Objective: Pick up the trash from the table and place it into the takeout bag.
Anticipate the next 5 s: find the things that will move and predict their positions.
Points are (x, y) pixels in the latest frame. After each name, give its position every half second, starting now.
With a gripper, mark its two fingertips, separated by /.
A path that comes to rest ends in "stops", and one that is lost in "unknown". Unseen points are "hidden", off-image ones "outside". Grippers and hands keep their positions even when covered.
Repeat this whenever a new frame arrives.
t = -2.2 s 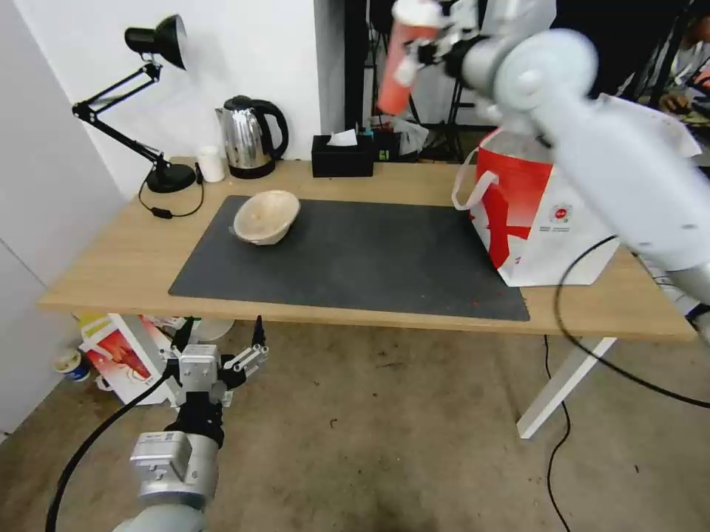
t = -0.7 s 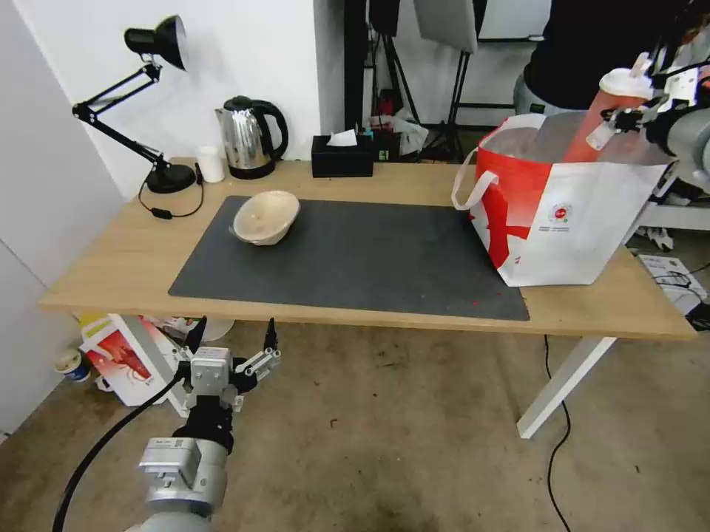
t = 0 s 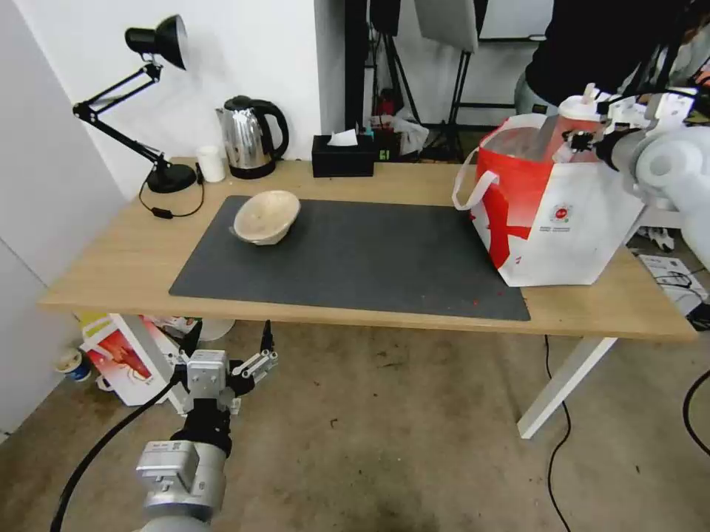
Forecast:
robot's right gripper: (572, 134)/(564, 134) (591, 135)/(552, 137) (630, 128)/(570, 132) (638, 92)/(571, 92) (608, 185)/(537, 182) (591, 261)/(516, 254) (581, 306)/(509, 292) (559, 329)/(491, 316) (550, 343)/(483, 331) (540, 341)/(473, 334) (540, 340)/(473, 334)

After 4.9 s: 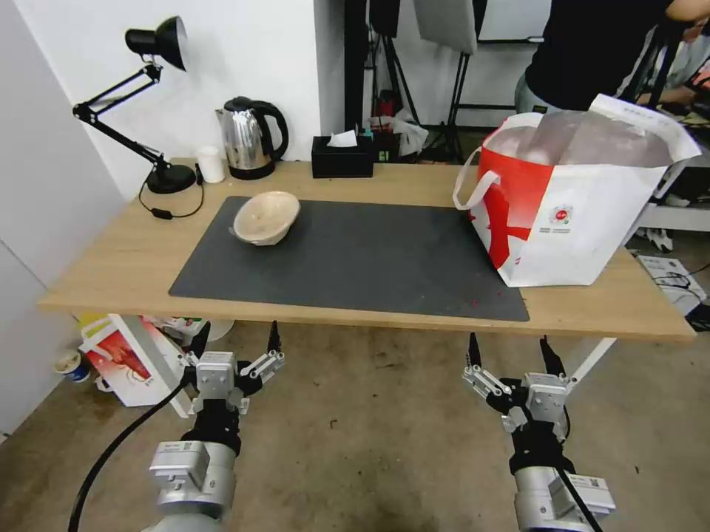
robot's left gripper: (211, 325)/(274, 324) (210, 325)/(274, 324) (210, 324)/(274, 323) (195, 311)/(256, 304) (172, 277)/(231, 267) (191, 239)/(239, 225) (216, 216)/(244, 187) (221, 212)/(248, 182) (232, 220)/(263, 194) (214, 221)/(252, 205) (212, 223)/(251, 211)

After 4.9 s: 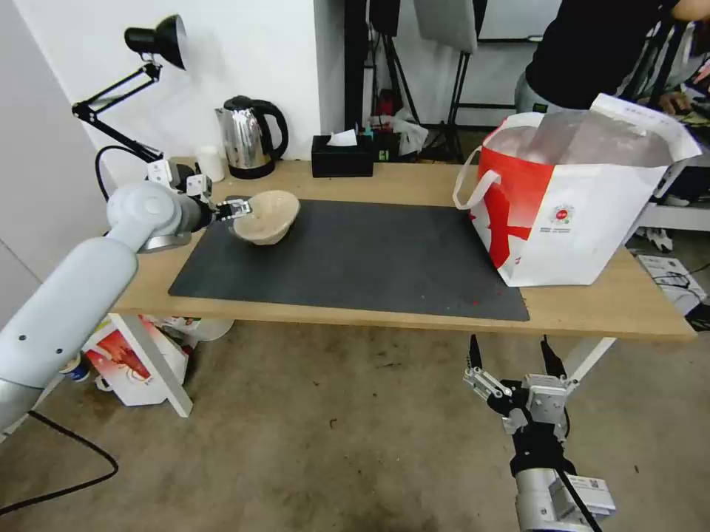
beige disposable bowl: (266, 217) (266, 217) (266, 217) (270, 216) (274, 214) (273, 210) (301, 167) (351, 97) (406, 76) (446, 87) (484, 77)
robot's left gripper: (211, 222)/(251, 210) (222, 228)/(260, 216) (236, 234)/(272, 223) (246, 232)/(275, 225) (251, 226)/(258, 225) (252, 223)/(252, 223) (273, 189)/(273, 189) (323, 111)/(324, 111) (378, 91)/(378, 91) (421, 105)/(421, 105) (454, 94)/(455, 94)

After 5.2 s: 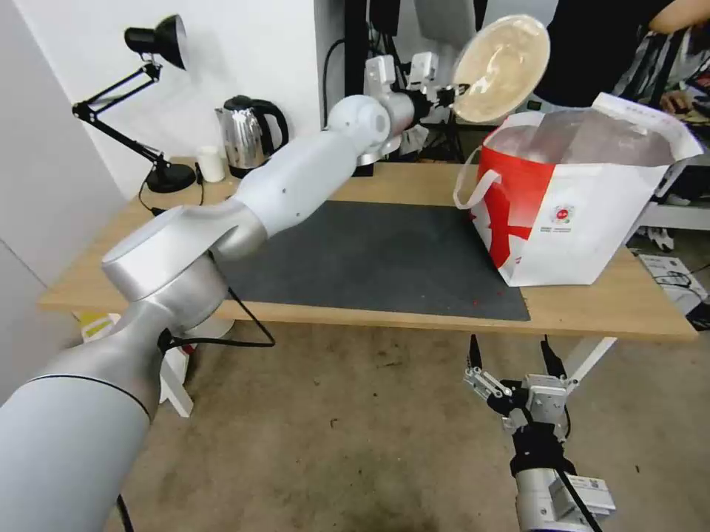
beige disposable bowl: (500, 69) (520, 70) (531, 97) (534, 117) (535, 124) (535, 129) (536, 133) hidden hidden hidden hidden
robot's left gripper: (466, 87)/(466, 87) (488, 83)/(488, 82) (501, 119)/(501, 119) (498, 133)/(498, 133) (502, 138)/(502, 138) (494, 137)/(515, 140) (484, 135)/(523, 142) (484, 137)/(524, 145) (488, 130)/(528, 138) (474, 50)/(520, 55) (314, 21)/(356, 32)

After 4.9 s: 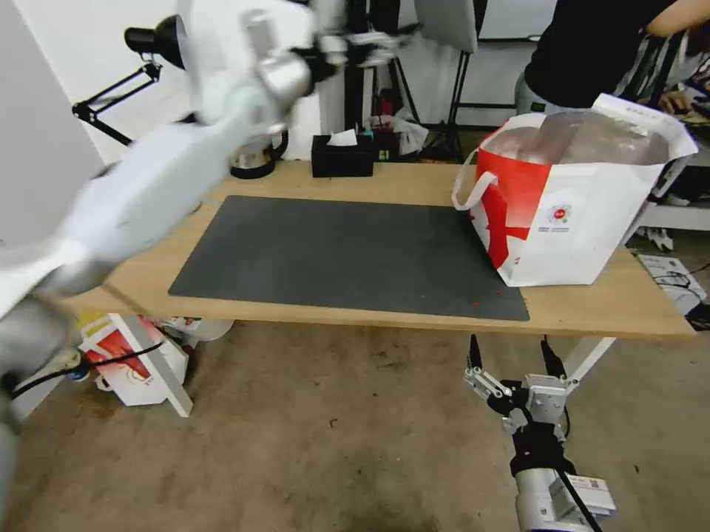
robot's left gripper: (363, 14)/(406, 23) (223, 93)/(266, 107) (170, 155)/(222, 167) (162, 223)/(224, 235) (181, 281)/(242, 283) (204, 319)/(261, 321) (205, 329)/(261, 330) (207, 330)/(261, 330) (203, 332)/(258, 333) (204, 336)/(257, 335) (215, 362)/(263, 357)

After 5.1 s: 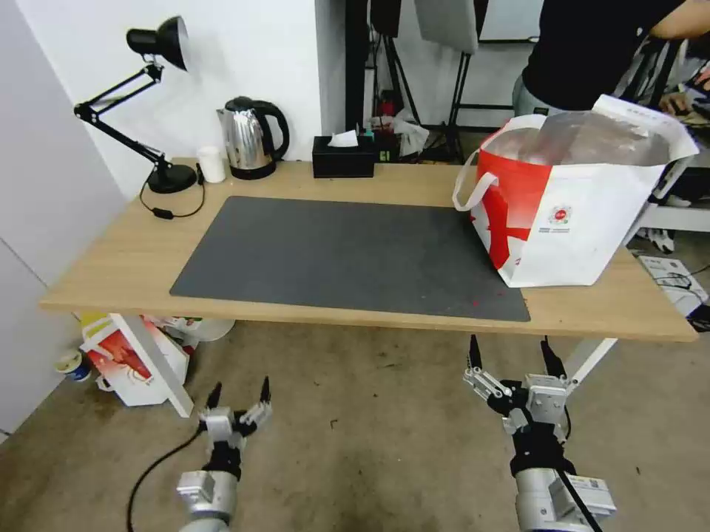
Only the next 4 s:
robot's left gripper: (222, 384)/(267, 378) (255, 493)/(293, 494) (226, 410)/(267, 405) (188, 352)/(237, 346) (186, 359)/(241, 357) (187, 349)/(243, 348) (188, 339)/(245, 338) (192, 334)/(249, 335) (192, 328)/(249, 330)

